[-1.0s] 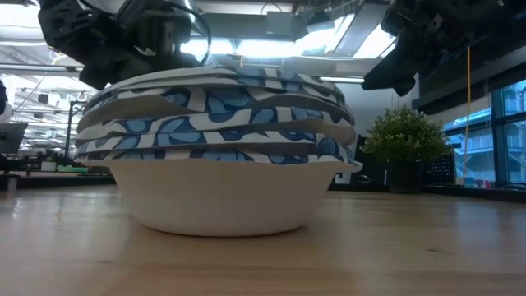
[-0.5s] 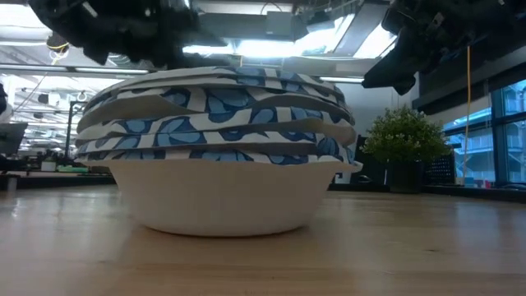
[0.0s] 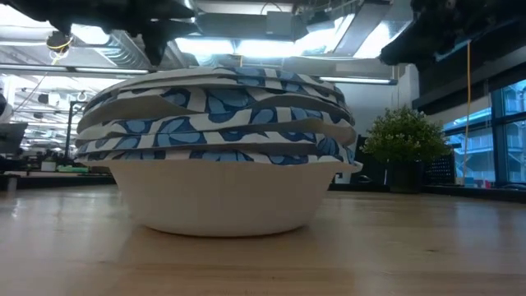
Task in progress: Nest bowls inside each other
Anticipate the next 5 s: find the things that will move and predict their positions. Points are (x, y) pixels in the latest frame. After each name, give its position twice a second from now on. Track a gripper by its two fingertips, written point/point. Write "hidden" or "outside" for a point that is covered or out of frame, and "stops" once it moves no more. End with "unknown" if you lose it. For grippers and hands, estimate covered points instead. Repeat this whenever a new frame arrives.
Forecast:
robot's left gripper: (195, 28)/(192, 16) (181, 71)/(183, 66) (163, 76)/(166, 72) (145, 96)/(149, 92) (145, 114)/(149, 111) (144, 127)/(148, 124) (142, 128)/(146, 125) (136, 128)/(141, 126) stops
robot's right gripper: (380, 55)/(378, 60) (393, 67)/(392, 70) (408, 70)/(408, 74) (402, 88)/(403, 92) (399, 96)/(400, 100) (399, 96)/(400, 100) (396, 103)/(397, 107) (394, 106)/(395, 109) stops

